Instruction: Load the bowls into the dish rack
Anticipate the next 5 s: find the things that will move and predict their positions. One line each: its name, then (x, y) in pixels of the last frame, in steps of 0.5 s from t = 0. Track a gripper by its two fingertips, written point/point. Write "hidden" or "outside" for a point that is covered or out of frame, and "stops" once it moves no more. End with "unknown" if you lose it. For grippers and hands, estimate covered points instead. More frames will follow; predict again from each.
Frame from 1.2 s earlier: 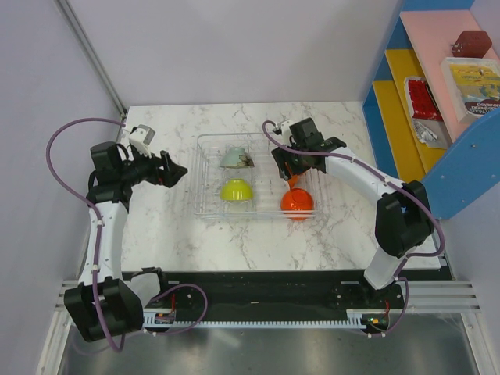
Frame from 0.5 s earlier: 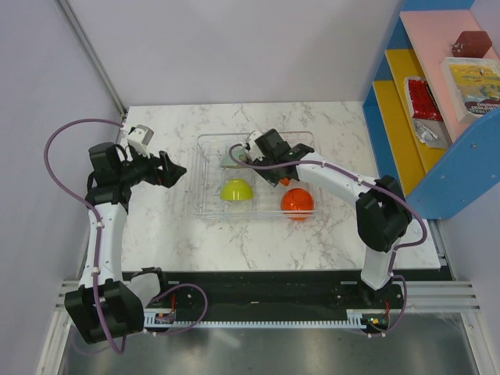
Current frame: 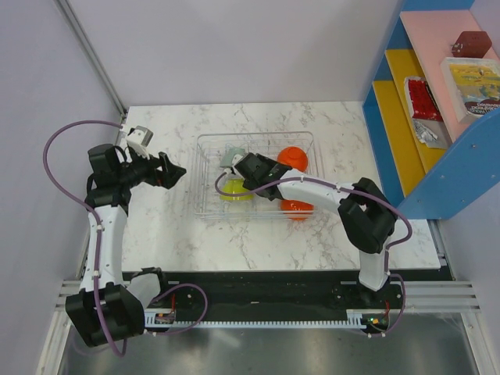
orange bowl: (270, 179) (270, 180) (269, 186) (269, 188) stops
robot's right gripper: (273, 185)/(280, 167) (266, 191)/(272, 174) (265, 202)/(272, 178) (261, 203)/(268, 177) (265, 200)/(273, 175) (269, 201)/(276, 178) (268, 202)/(275, 180) (270, 207)/(274, 182) (270, 209)/(272, 183) (269, 205)/(270, 183) (269, 202)/(270, 185)

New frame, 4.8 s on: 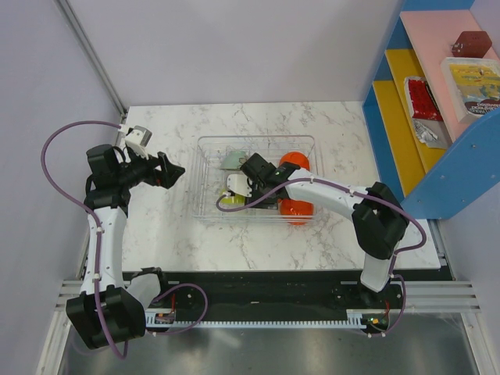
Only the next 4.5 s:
orange bowl: (270, 191) (270, 191) (270, 191) (270, 191) (270, 185) (272, 176) (271, 179) (270, 180) stops
robot's right gripper: (269, 203)/(270, 184) (269, 207)/(270, 183) (269, 204)/(270, 183) (270, 203)/(270, 182) (270, 200)/(271, 180) (271, 187)/(273, 167) (271, 191)/(273, 172) (270, 193)/(272, 173) (271, 200)/(274, 175) (283, 155)/(300, 129)

